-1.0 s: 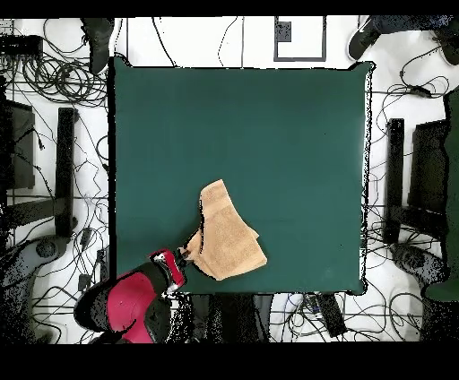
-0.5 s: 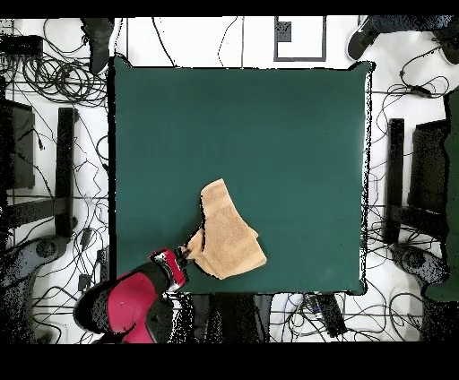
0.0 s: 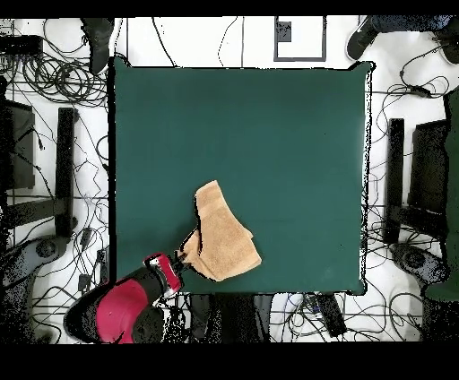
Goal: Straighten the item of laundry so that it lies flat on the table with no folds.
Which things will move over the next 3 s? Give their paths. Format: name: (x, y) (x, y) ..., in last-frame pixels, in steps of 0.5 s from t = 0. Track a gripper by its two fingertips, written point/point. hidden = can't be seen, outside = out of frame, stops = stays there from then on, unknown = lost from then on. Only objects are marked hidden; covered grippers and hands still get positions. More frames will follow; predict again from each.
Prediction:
tan towel: (221, 239) (205, 250) (191, 248) (186, 243) (234, 224) (268, 231) (275, 240)
robot gripper: (184, 252)/(186, 257) (168, 265)/(171, 269) (151, 260)/(153, 265) (150, 250)/(153, 255) (229, 242)/(231, 247) (291, 249)/(296, 251) (310, 256)/(314, 258)

